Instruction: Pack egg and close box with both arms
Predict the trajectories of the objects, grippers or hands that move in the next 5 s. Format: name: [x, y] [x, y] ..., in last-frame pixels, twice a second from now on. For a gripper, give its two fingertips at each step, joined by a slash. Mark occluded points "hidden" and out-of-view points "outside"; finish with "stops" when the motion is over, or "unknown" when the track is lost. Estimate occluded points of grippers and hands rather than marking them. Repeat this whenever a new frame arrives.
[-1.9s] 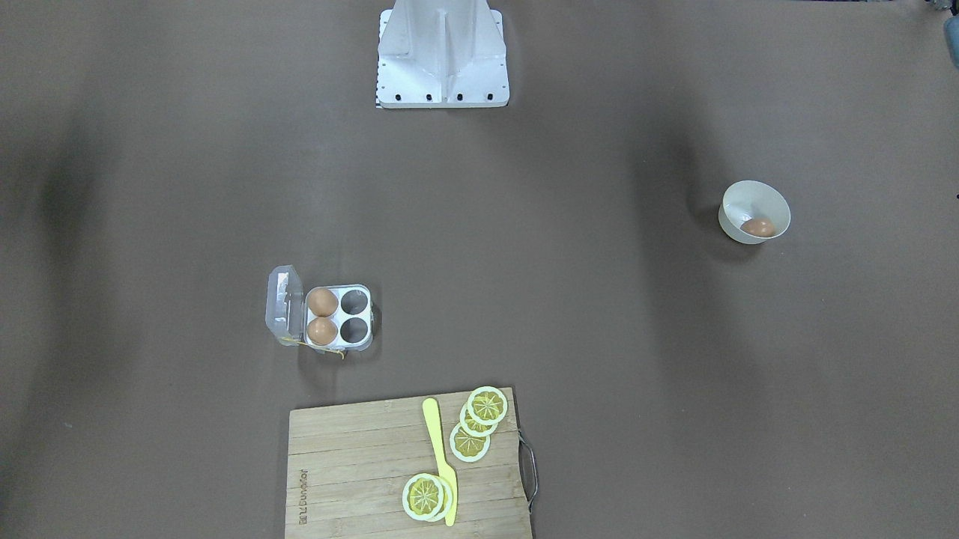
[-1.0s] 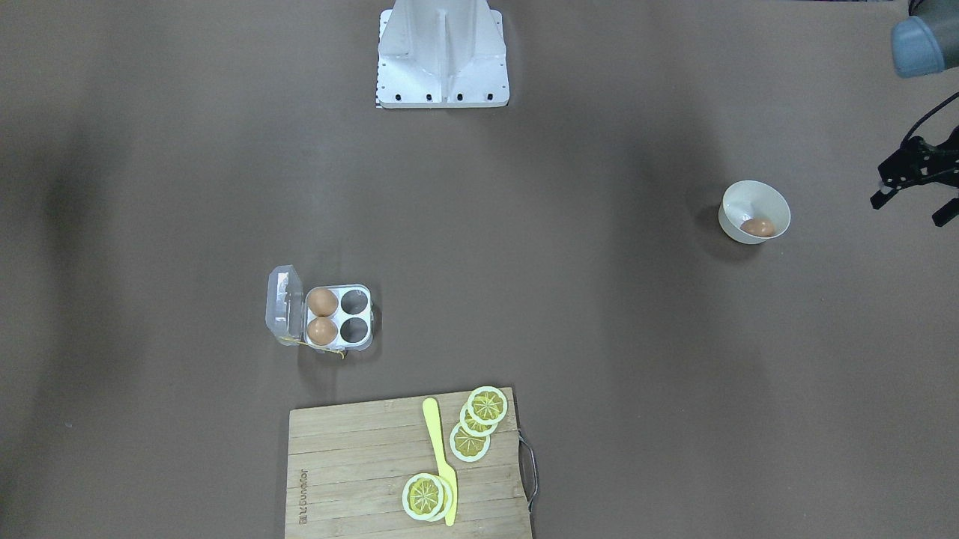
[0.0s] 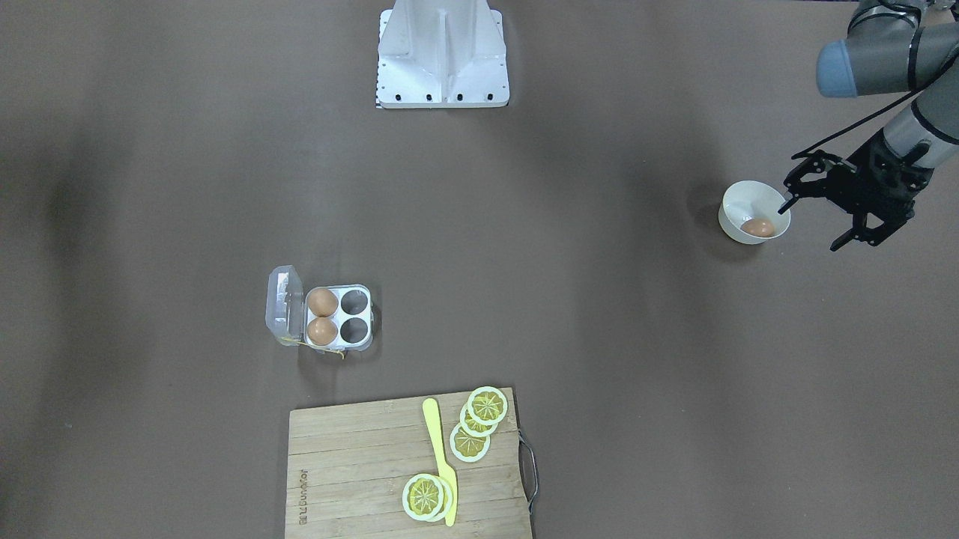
robot's left gripper: [829, 247]/[781, 213] [821, 249]/[785, 220] [810, 239]/[778, 209] [788, 233]/[759, 203] [777, 228]/[752, 200] [773, 226]/[750, 199] [769, 227]/[746, 200] [761, 231]/[738, 203] [756, 236]/[734, 210] stops

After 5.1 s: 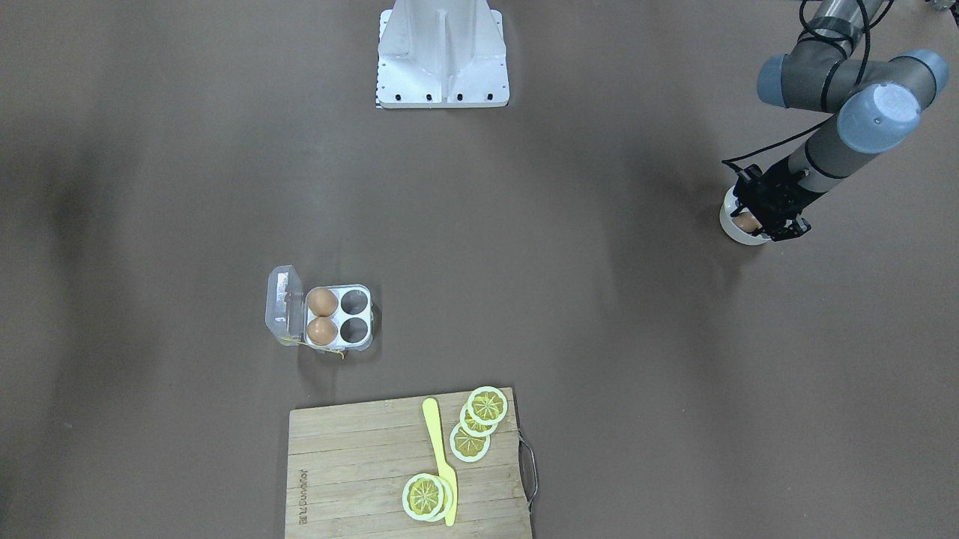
brown egg: [748, 222] [746, 220] [743, 217] [724, 222] [692, 234] [639, 242] [547, 245] [464, 250] [424, 266] [385, 281] [358, 289]
robot's left gripper: [751, 236]/[735, 217] [749, 235]/[733, 216] [747, 231]/[731, 212] [748, 230]/[732, 210] [716, 244]/[698, 224] [648, 261]/[627, 239] [554, 258]/[535, 236] [471, 264]/[452, 241] [414, 292]/[396, 269] [383, 301]/[365, 278] [371, 302]/[355, 281]

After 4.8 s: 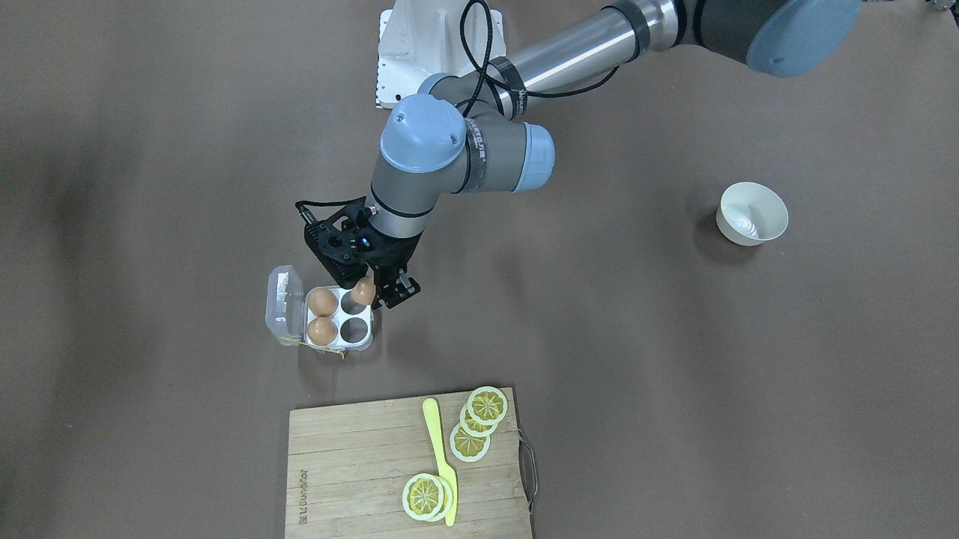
brown egg: [363, 290] [353, 288] [345, 288] [341, 293] [341, 297] [345, 298] stops
robot's left gripper: [376, 304]/[359, 282] [364, 299]/[349, 278] [351, 300]/[337, 279] [350, 308]/[336, 287] [350, 310]/[335, 289] [343, 309]/[328, 288] [346, 313]/[324, 282] [361, 320]/[331, 279] [453, 314]/[414, 274] [606, 295]/[555, 257] [764, 286]/[702, 257]
robot's right gripper: outside outside outside outside outside outside outside outside outside outside [1, 223]/outside

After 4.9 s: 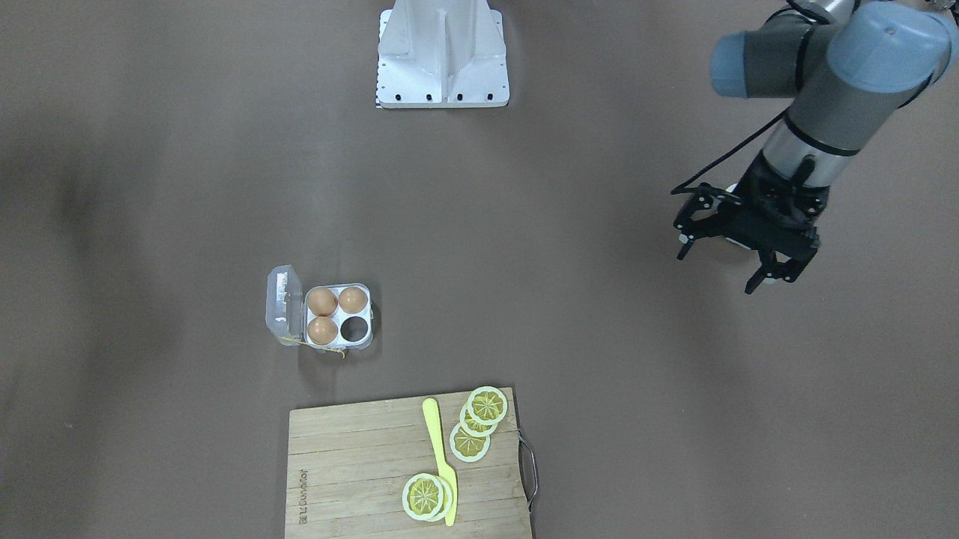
robot's left gripper: [742, 289]/[681, 257] [863, 268]/[800, 245] [938, 217]/[879, 199] outside/[910, 160] outside/[920, 153] outside/[921, 153] outside/[924, 152] outside/[928, 151] outside/[929, 154] outside/[931, 160] outside/[932, 175]
robot's right gripper: outside [71, 235]/[2, 252] [148, 240]/[103, 255] [196, 267]/[184, 271] [237, 298]/[237, 298] [269, 317]/[269, 317] [308, 327]/[308, 327] [348, 324]/[348, 324] [253, 333]/[218, 346] [77, 327]/[11, 341] outside

